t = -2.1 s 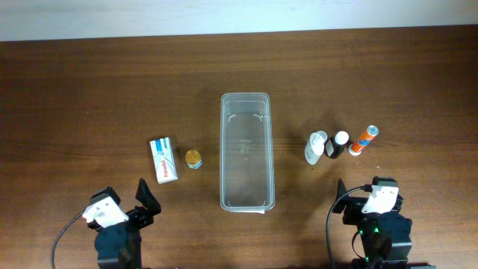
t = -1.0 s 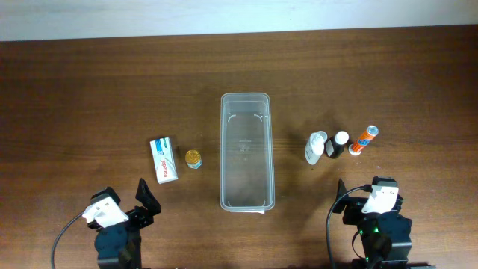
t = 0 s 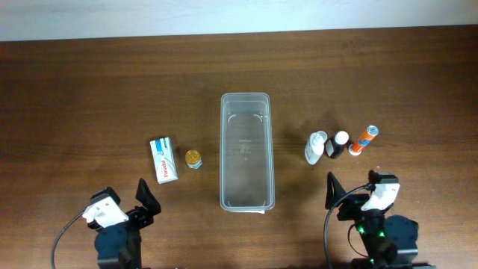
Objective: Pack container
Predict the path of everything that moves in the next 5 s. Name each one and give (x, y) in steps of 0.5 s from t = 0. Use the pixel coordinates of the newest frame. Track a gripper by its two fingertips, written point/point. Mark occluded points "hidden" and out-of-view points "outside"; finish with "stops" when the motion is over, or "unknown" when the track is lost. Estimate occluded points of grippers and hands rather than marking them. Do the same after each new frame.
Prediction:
white plastic bottle: (315, 147) (315, 147) (315, 147) (315, 147) (315, 147) (315, 147) (315, 147) (304, 124) (259, 121) (245, 124) (236, 122)
robot's right gripper: (331, 174)/(365, 172) (333, 148)/(369, 149) (309, 132)/(344, 135) (303, 140)/(334, 141) (306, 136)/(326, 137) (310, 137)/(323, 138) (315, 137)/(321, 138) (314, 110)/(319, 110) (258, 106)/(263, 106) (244, 111)/(249, 111) (237, 107)/(243, 108)

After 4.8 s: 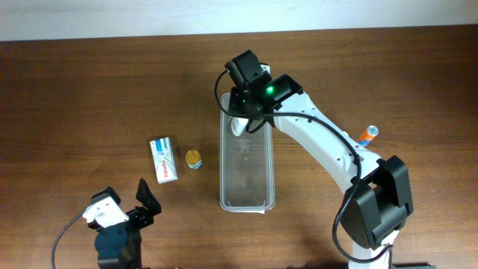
white plastic bottle: (238, 120) (233, 124) (229, 124) stops
dark bottle with white cap: hidden (337, 145) hidden (337, 145) (337, 145) (337, 145) (330, 141) (315, 133) (299, 124) (270, 125) (246, 126)
robot's right gripper: (241, 106)/(245, 107) (231, 109)/(241, 110) (228, 107)/(251, 109) (319, 97)/(353, 106) (333, 124)/(357, 129) (327, 139)/(347, 142) (331, 137)/(342, 139) (335, 140)/(340, 141) (300, 118)/(305, 119) (256, 118)/(261, 119) (245, 117)/(250, 118)

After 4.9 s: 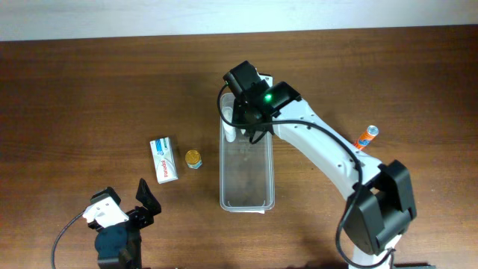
dark bottle with white cap: (246, 126) (244, 128) (242, 131) stops
orange tablet tube: (364, 140) (364, 140) (364, 140) (364, 140) (364, 140) (364, 140) (364, 140) (363, 143) (326, 135) (288, 127) (258, 123)
robot's right gripper: (247, 118)/(252, 118) (243, 117)/(250, 119) (239, 113)/(261, 118) (337, 100)/(367, 110) (369, 123)/(394, 135) (364, 127)/(383, 134) (364, 131)/(376, 136) (365, 135)/(371, 136) (343, 115)/(346, 115) (280, 113)/(283, 113) (261, 116)/(264, 115)

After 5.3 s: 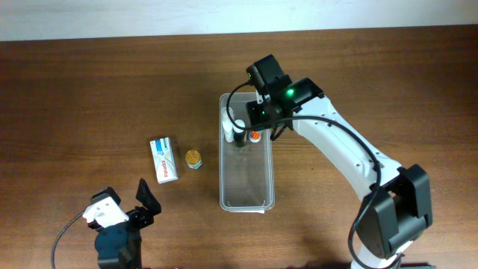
robot's left gripper: (109, 198)/(142, 181) (109, 197)/(142, 181) (109, 198)/(142, 181) (109, 198)/(142, 181) (109, 197)/(142, 181) (109, 197)/(142, 181) (108, 185)/(141, 171) (88, 158)/(127, 140) (130, 119)/(163, 107) (147, 144)/(175, 133) (154, 147)/(182, 139)
robot's right gripper: (259, 118)/(262, 118) (253, 113)/(265, 111) (266, 105)/(288, 102) (371, 99)/(411, 115) (387, 106)/(424, 127) stops

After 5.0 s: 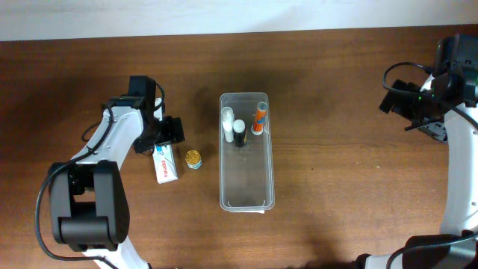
white Panadol box: (164, 160) (164, 160) (164, 160) (166, 155) (169, 146) (236, 158) (243, 164) (243, 169) stops
robot's left gripper: (154, 147)/(182, 139) (154, 151)/(180, 144) (150, 160)/(180, 153) (155, 166)/(172, 162) (157, 149)/(176, 146) (221, 156)/(241, 159) (233, 164)/(252, 167) (231, 168)/(253, 171) (204, 146)/(243, 148) (169, 141)/(202, 137) (184, 159)/(205, 157)

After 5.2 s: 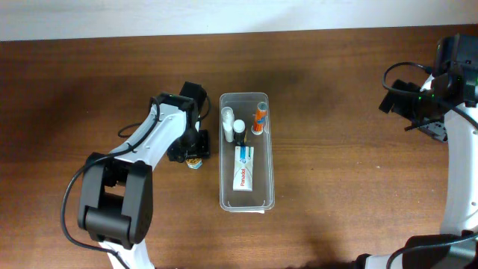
white Panadol box: (243, 168) (243, 168) (243, 168) (243, 168) (244, 168) (244, 169) (245, 169) (245, 169) (243, 172) (236, 175) (236, 175)
robot's left gripper: (185, 160)/(205, 159) (189, 163)/(200, 162) (190, 143)/(204, 142) (238, 144)/(252, 146) (246, 155)/(259, 157) (252, 158)/(265, 161) (254, 159)/(266, 161) (254, 160)/(266, 163) (254, 162)/(266, 166) (247, 163)/(259, 167) (253, 160)/(266, 164)

